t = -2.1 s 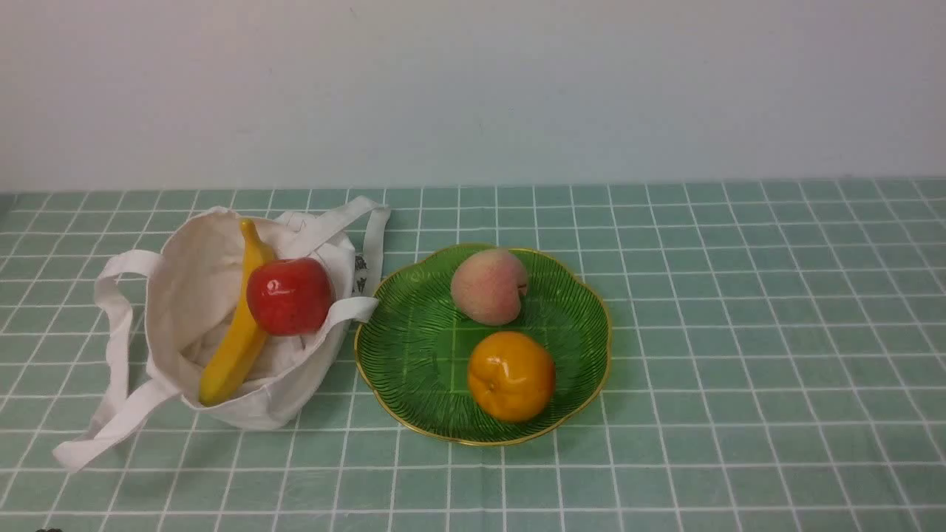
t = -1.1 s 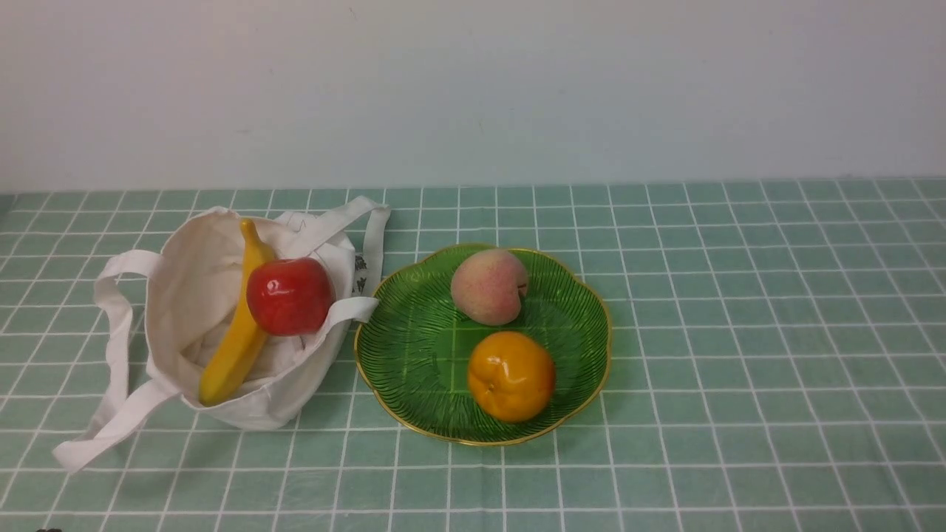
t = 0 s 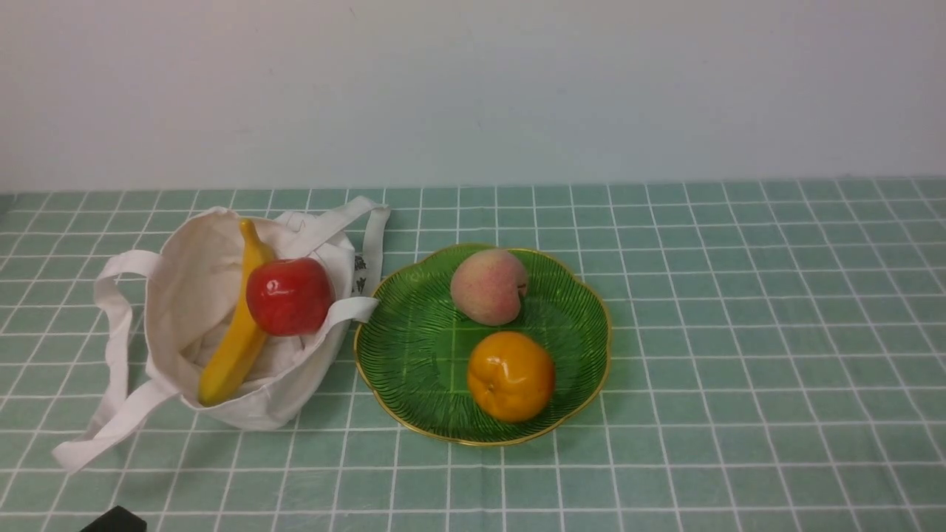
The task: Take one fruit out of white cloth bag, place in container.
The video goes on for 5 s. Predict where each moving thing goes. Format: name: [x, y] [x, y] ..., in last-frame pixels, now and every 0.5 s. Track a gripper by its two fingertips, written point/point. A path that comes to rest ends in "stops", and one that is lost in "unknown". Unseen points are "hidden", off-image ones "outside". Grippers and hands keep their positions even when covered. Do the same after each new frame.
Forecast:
red apple: [288, 297] [288, 297] [288, 297] [288, 297] [288, 296] [292, 285] [289, 293] [287, 300] [287, 304] [287, 307] [336, 286]
robot's left gripper: [129, 519]/[129, 519] [138, 492]/[138, 492] [215, 418]/[215, 418] [259, 332]/[277, 330] [240, 304]/[312, 300] [268, 331]/[310, 328] [267, 276]/[267, 276] [255, 268]/[286, 265] [249, 283]/[320, 278] [260, 295]/[318, 291] [228, 218]/[294, 212]

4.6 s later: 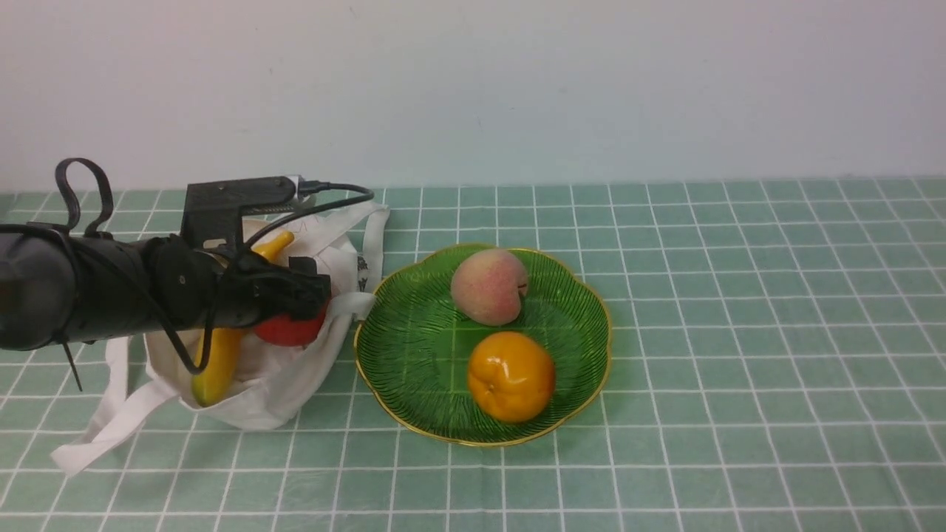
red apple: [287, 307] [344, 282] [406, 282] [430, 308] [421, 310] stops
robot's left gripper: [260, 296]/[318, 292] [226, 210]/[293, 203] [395, 261]/[459, 264] [396, 283]/[468, 280] [388, 240]/[417, 244] [238, 368]/[238, 368] [146, 464]/[146, 464] [160, 494]/[160, 494] outside outside outside

